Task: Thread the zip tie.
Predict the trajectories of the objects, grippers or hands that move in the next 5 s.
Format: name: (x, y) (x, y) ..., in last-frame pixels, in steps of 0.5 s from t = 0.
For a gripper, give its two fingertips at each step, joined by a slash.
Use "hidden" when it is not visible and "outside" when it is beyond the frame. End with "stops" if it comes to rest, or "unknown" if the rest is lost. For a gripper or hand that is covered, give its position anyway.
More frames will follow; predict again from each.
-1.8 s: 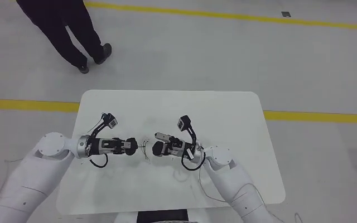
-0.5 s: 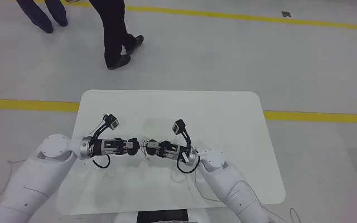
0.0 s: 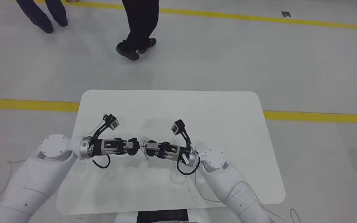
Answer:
black zip tie: (140, 147) (140, 147) (140, 145) (138, 146) (137, 147) (138, 147) (137, 147) (137, 148) (137, 147) (136, 147) (127, 133)
left gripper: (139, 146)/(139, 148) (139, 146)/(139, 148) (138, 143)/(139, 150) (139, 143)/(140, 151) (142, 145)/(142, 151) (143, 147)/(143, 149) (143, 147)/(143, 149) (143, 147)/(143, 149) (143, 147)/(143, 149) (142, 146)/(142, 148) (132, 132)/(132, 134)
right gripper: (144, 145)/(146, 147) (144, 146)/(146, 148) (145, 144)/(146, 147) (144, 145)/(145, 147) (144, 146)/(144, 148) (144, 147)/(144, 149) (144, 147)/(144, 149) (144, 147)/(144, 150) (146, 145)/(146, 150) (152, 139)/(150, 150) (154, 137)/(152, 151)

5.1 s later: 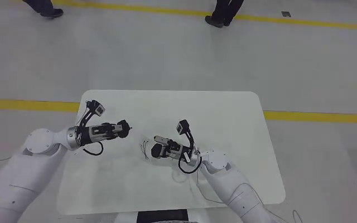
black zip tie: (124, 129) (113, 123) stops
left gripper: (129, 127)/(129, 129) (117, 121)/(118, 123) stops
right gripper: (154, 137)/(152, 151) (154, 137)/(152, 151) (143, 148)/(146, 154) (134, 157)/(143, 158) (131, 154)/(142, 155) (130, 153)/(143, 153) (130, 154)/(144, 153) (128, 154)/(143, 152) (131, 154)/(145, 151) (135, 153)/(147, 151) (136, 153)/(148, 150)

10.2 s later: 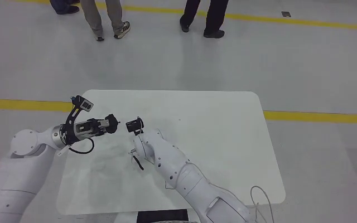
black zip tie: (113, 124) (113, 124) (113, 124) (113, 128) (115, 127) (121, 131) (124, 132) (127, 132) stops
black zip tie: hidden (144, 141) (146, 138) (146, 127) (146, 122) (145, 119) (143, 121) (142, 122) (141, 122) stops
left gripper: (117, 122)/(118, 123) (117, 122)/(118, 123) (117, 122)/(118, 123) (117, 125)/(118, 127) (119, 125)/(120, 126) (125, 129)/(125, 130) (128, 129)/(129, 131) (132, 130)/(132, 132) stops
right gripper: (143, 150)/(145, 149) (143, 143)/(145, 142) (145, 138)/(146, 138) (145, 127)/(147, 127) (145, 124)/(147, 123) (143, 121)/(145, 121) (142, 122)/(144, 122) (141, 123)/(142, 123) (140, 124)/(142, 123) stops

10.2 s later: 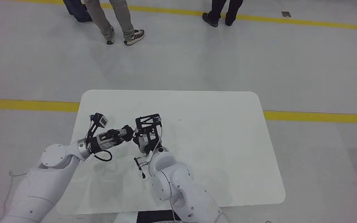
black zip tie: (128, 133) (128, 133) (128, 133) (128, 133) (128, 133) (128, 133) (128, 133) (128, 133) (128, 133) (126, 131) (121, 128)
black zip tie: (137, 125) (137, 126) (137, 126) (137, 126) (136, 126) (136, 126) (135, 126) (135, 126) (135, 128) (133, 127) (127, 122)
left gripper: (133, 130)/(133, 132) (133, 130)/(133, 132) (133, 130)/(133, 132) (133, 130)/(133, 132) (133, 130)/(133, 132) (133, 130)/(133, 132) (133, 130)/(133, 132) (133, 130)/(133, 132) (133, 130)/(133, 132) (131, 129)/(131, 131) (125, 125)/(126, 127)
right gripper: (136, 127)/(138, 127) (136, 128)/(138, 127) (136, 128)/(138, 127) (136, 128)/(137, 127) (135, 127)/(137, 127) (135, 127)/(136, 127) (134, 127)/(136, 126) (133, 128)/(136, 127) (128, 132)/(140, 125) (126, 134)/(148, 124) (127, 133)/(152, 128)

